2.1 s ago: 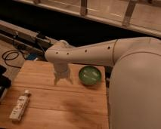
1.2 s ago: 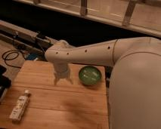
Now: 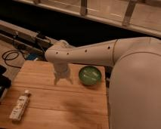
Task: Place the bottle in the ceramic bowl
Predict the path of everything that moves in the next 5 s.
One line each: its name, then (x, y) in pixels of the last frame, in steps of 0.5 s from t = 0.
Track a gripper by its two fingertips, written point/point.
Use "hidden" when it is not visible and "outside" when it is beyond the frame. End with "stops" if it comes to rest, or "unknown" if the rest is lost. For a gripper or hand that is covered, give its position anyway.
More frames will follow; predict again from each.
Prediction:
robot's right gripper: (57, 84)/(72, 83) (52, 81)/(68, 79) (37, 80)/(52, 76) (33, 82)/(49, 78) (26, 84)/(43, 80) (20, 92)/(37, 87) (17, 94)/(34, 89) (14, 98)/(32, 92) (15, 102)/(32, 96) (13, 105)/(30, 98) (12, 108)/(28, 101)

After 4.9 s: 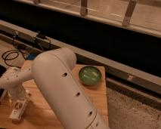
white-labeled plastic bottle: (20, 107) (20, 108) (20, 99) (26, 87) (27, 85) (31, 81) (48, 75) (50, 75) (47, 73) (60, 62) (75, 64)
robot's right gripper: (12, 107)/(28, 100) (16, 107)/(25, 104) (20, 98)/(21, 98) (27, 82)/(28, 82) (29, 80)/(30, 80) (32, 77)/(33, 77) (49, 70)/(50, 70) (50, 70)/(52, 70) (48, 68)/(49, 67) (60, 59)/(61, 59) (76, 59)/(77, 59)

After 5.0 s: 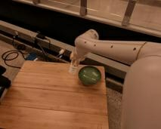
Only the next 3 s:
white-labeled plastic bottle: (75, 64) (75, 64) (76, 62) (87, 66) (90, 68) (91, 69) (91, 70)
robot's right gripper: (76, 59)/(77, 59) (76, 60)/(77, 60) (79, 59)/(80, 59) (92, 63)/(93, 64) (92, 63)/(95, 65) (88, 61)/(99, 67) (87, 60)/(101, 68)

